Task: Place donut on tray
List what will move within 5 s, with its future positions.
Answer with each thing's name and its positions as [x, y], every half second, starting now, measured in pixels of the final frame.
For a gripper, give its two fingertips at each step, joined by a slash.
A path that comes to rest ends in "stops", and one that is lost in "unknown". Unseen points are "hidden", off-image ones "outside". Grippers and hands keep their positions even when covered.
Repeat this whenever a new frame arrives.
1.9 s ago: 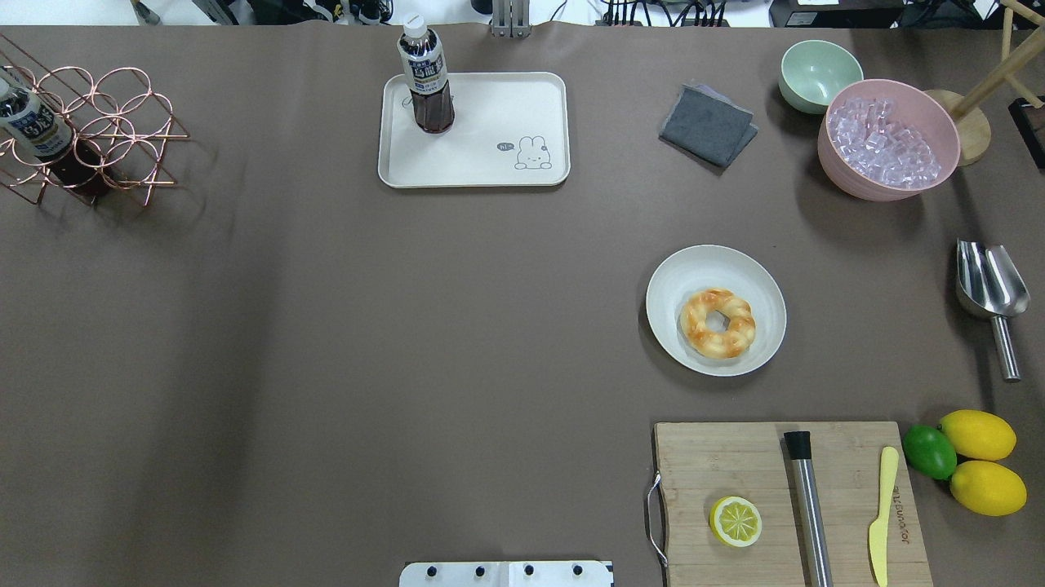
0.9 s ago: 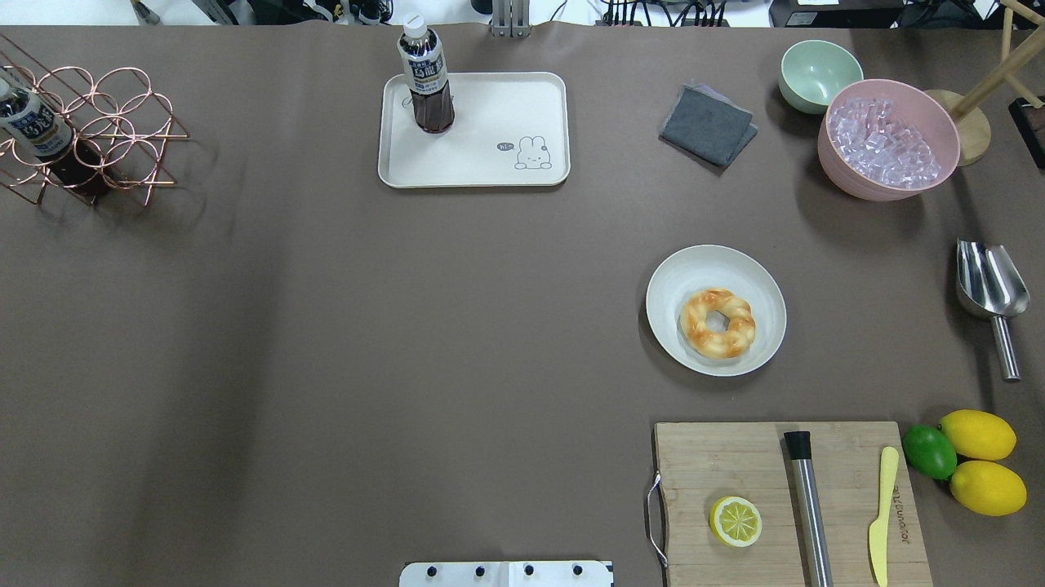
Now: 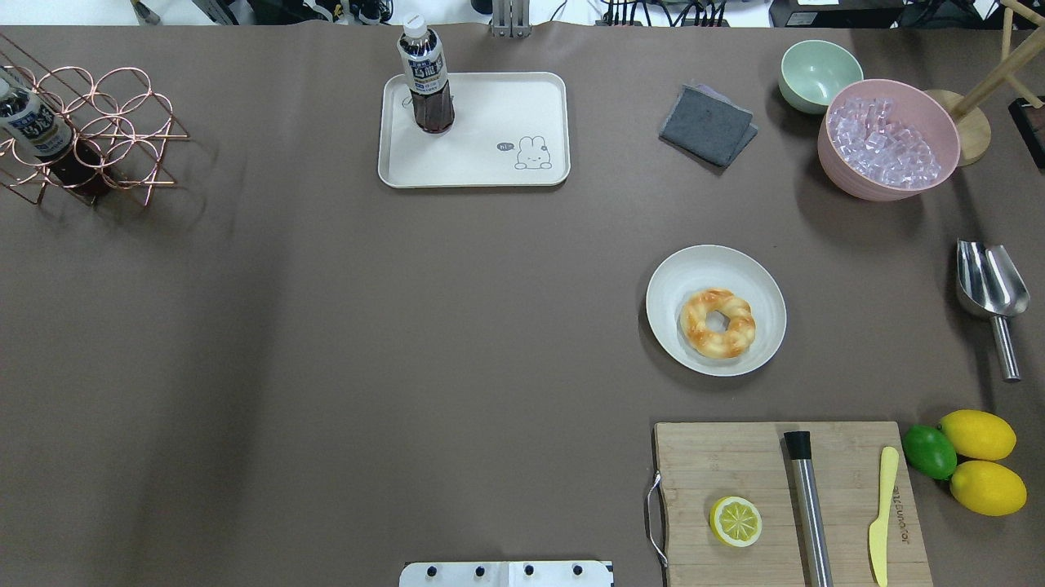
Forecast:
black robot gripper: outside outside outside outside outside outside outside outside [991, 217]/[996, 223] [883, 239]/[889, 244] [794, 269]/[802, 267]

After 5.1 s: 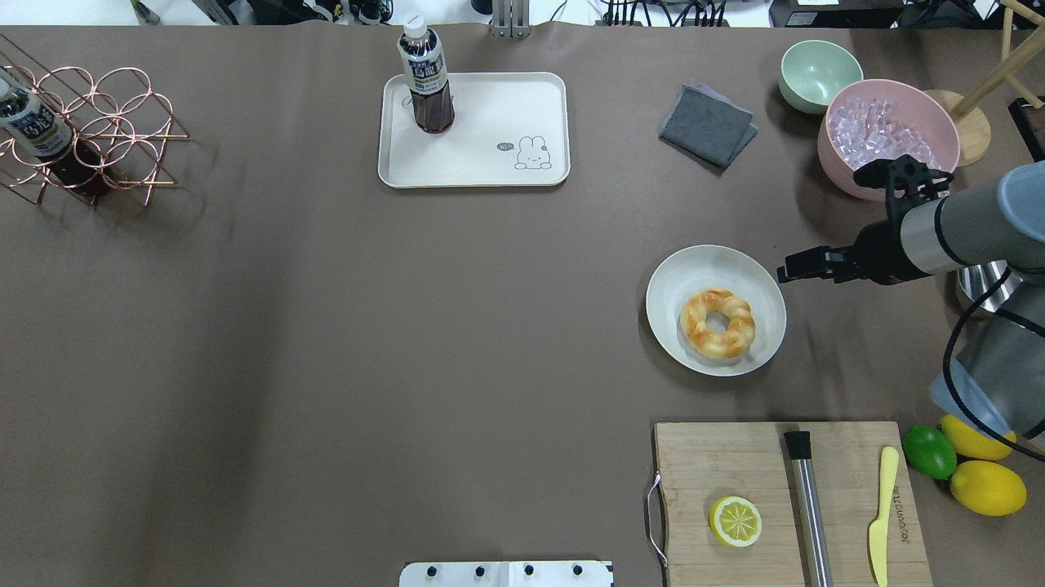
white round plate: [717, 310] [717, 310] [717, 310] [717, 310] [714, 314] [701, 311] [653, 268] [586, 204] [536, 160] [517, 143] [514, 130]
golden donut: [718, 323] [718, 323] [718, 323] [718, 323] [716, 328] [704, 326] [655, 284] [587, 220] [537, 176] [519, 157] [515, 144]
black robot gripper: [779, 274]/[787, 271] [771, 291]/[778, 287] [766, 300]/[772, 294] [758, 307]/[763, 300] [768, 309]/[772, 306] [763, 305]/[765, 304] [713, 258]/[713, 256] [641, 188]/[640, 185] [585, 140]/[584, 137] [560, 119]/[559, 116] [554, 105]/[552, 102]

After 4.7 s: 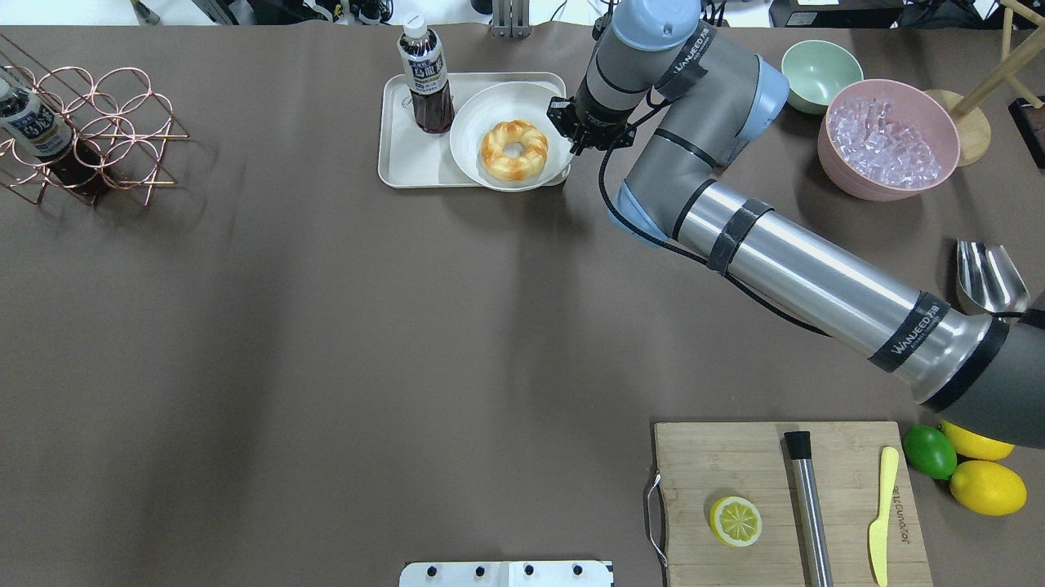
white round plate: [513, 137] [514, 126] [516, 114] [513, 102] [513, 111] stops
golden donut: [514, 152] [515, 140] [516, 129] [512, 116] [509, 125] stops
black robot gripper: [554, 113]/[552, 109] [554, 101]/[553, 98] [554, 90]/[553, 86] [547, 77]/[545, 74] [547, 87]/[539, 77] [543, 93]/[530, 80] [574, 93]/[564, 77] [661, 98]/[656, 77] [756, 118]/[758, 94] [853, 181]/[860, 158] outside

